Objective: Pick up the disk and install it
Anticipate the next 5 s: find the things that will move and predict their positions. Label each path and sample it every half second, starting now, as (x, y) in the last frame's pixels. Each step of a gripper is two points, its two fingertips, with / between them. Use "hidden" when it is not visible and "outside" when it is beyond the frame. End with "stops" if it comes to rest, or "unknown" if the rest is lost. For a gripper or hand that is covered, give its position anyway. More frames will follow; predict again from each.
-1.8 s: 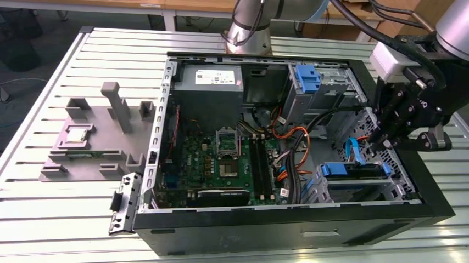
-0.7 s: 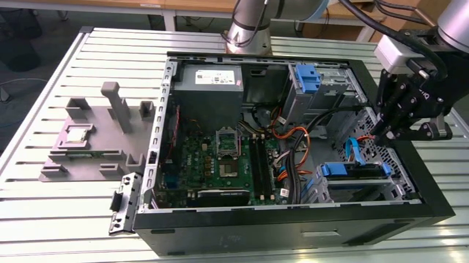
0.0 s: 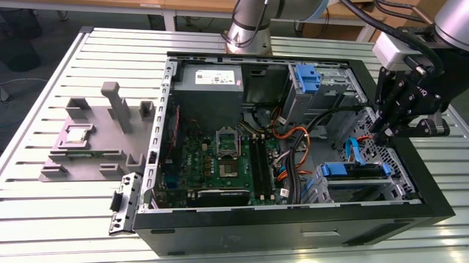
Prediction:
black two-finger gripper: (370, 130)/(375, 139) (369, 126)/(377, 141) (369, 125)/(379, 143) (372, 124)/(381, 143) (372, 126)/(382, 145) (372, 128)/(382, 146) (372, 129)/(383, 146) (372, 129)/(383, 146) (372, 130)/(383, 147) stops

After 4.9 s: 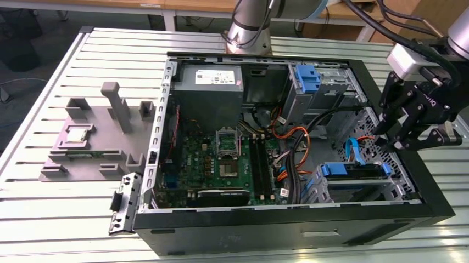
black SATA power connector: (381, 141) (381, 142) (381, 143) (381, 146) (379, 147) (378, 148) (378, 150) (378, 153) (377, 153) (375, 153) (373, 153)
black two-finger gripper: (372, 132)/(384, 150) (373, 133)/(385, 151) (373, 135)/(385, 154) (374, 139)/(386, 158) (373, 140)/(384, 159) (372, 140)/(383, 159) (372, 142)/(381, 158) (374, 146)/(379, 155) (374, 147)/(378, 155) (373, 148)/(376, 154) (370, 148)/(373, 155)

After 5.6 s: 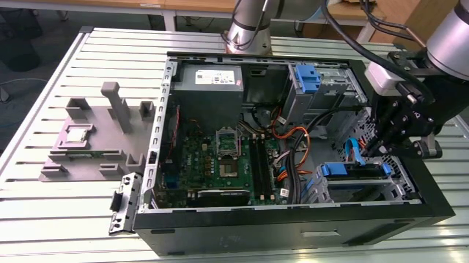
black two-finger gripper: (365, 149)/(368, 156) (366, 151)/(369, 159) (367, 152)/(370, 160) (367, 154)/(370, 162) (368, 155)/(371, 163) (368, 155)/(371, 164) (368, 155)/(372, 165) stops

